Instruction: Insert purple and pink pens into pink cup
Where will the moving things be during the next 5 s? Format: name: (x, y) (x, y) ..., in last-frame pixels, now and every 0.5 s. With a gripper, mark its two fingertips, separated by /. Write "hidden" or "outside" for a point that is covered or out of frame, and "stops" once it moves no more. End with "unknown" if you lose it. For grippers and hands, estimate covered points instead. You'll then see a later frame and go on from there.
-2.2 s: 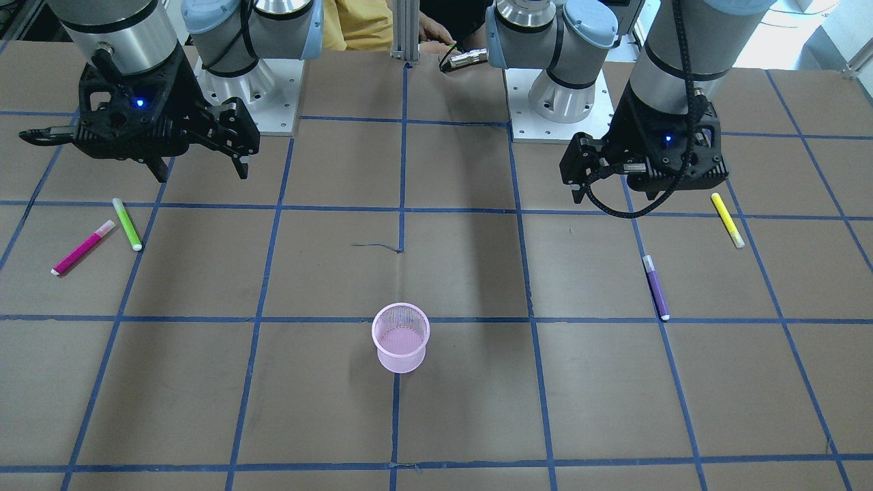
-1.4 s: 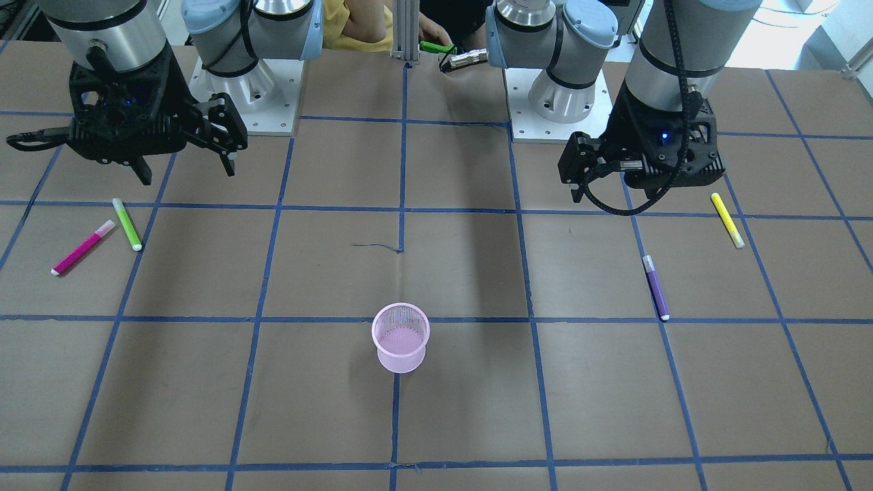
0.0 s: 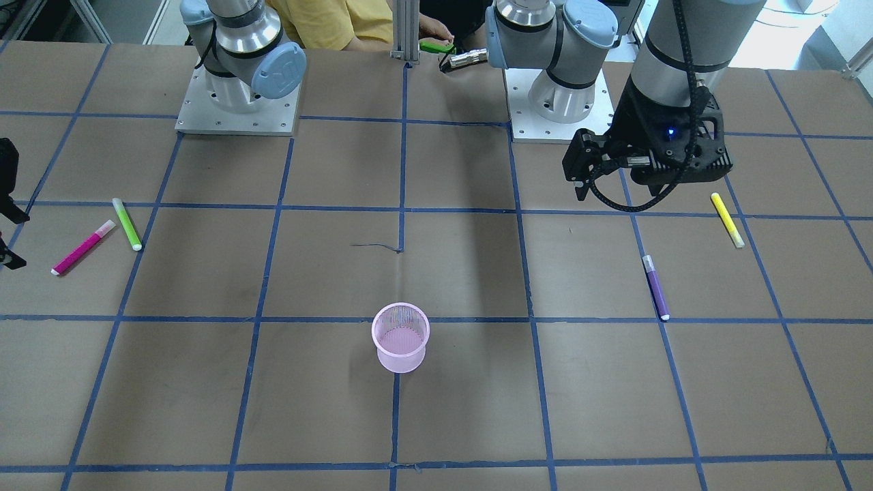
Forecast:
pink pen: (83, 248) (83, 248) (83, 248) (83, 248) (84, 249) (81, 251) (66, 237) (53, 221) (186, 227) (266, 253) (334, 282)
robot's left gripper: (648, 192)/(581, 196) (650, 191)/(584, 195) (650, 193)/(584, 197) (650, 193)/(584, 197) (652, 192)/(586, 196) (666, 193)/(602, 199) (718, 218)/(657, 219) (739, 267)/(686, 260) (729, 313)/(682, 303) (695, 308)/(654, 302) (684, 304)/(645, 301)
robot's right gripper: (21, 220)/(13, 263) (50, 240)/(62, 271) (51, 241)/(68, 268) (58, 246)/(72, 268) (67, 250)/(78, 267) (62, 257)/(66, 263) outside (3, 215)/outside (154, 214)/(151, 224) (291, 260)/(288, 270) (352, 285)/(349, 294)

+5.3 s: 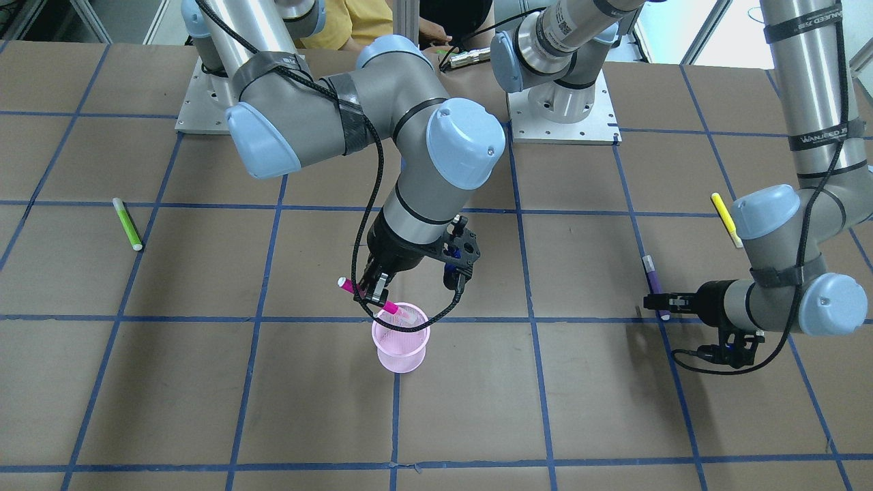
pink pen: (375, 300) (377, 308) (379, 315) (382, 322) (388, 328) stops
purple pen: (656, 288) (656, 288) (655, 288) (652, 287) (644, 285) (636, 283) (534, 280) (468, 287) (421, 296) (413, 307) (413, 318)
robot's left gripper: (678, 304)/(644, 302) (668, 304)/(646, 303) (666, 305)/(647, 304) (663, 306)/(656, 305) (673, 303)/(665, 302) (654, 302)/(645, 301) (542, 294)/(530, 294) (420, 303)/(407, 301) (414, 317)/(401, 315) (411, 332)/(398, 330) (411, 342)/(400, 341)
robot's right gripper: (362, 289)/(359, 298) (357, 288)/(354, 296) (360, 298)/(357, 306) (368, 307)/(364, 322) (375, 289)/(362, 335) (323, 270)/(288, 321) (225, 225)/(157, 257) (226, 227)/(148, 233) (239, 217)/(165, 215) (244, 209)/(172, 206) (250, 208)/(179, 206)

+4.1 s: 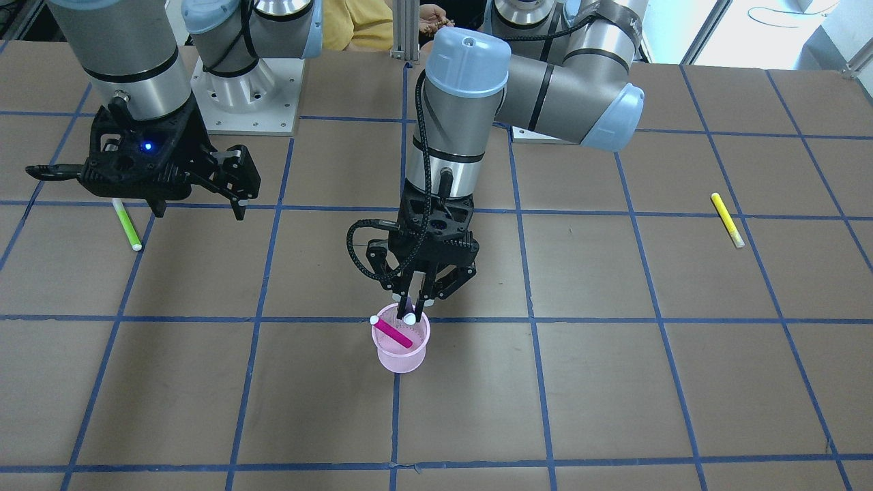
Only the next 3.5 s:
purple pen: (413, 297) (413, 309) (413, 320) (411, 328) (408, 334) (406, 341) stops
robot's left gripper: (413, 319)/(401, 317) (410, 335)/(398, 333) (412, 342)/(400, 341) (413, 338)/(401, 335) (448, 326)/(398, 319) (515, 284)/(452, 277) (600, 191)/(534, 188) (637, 162)/(572, 161)

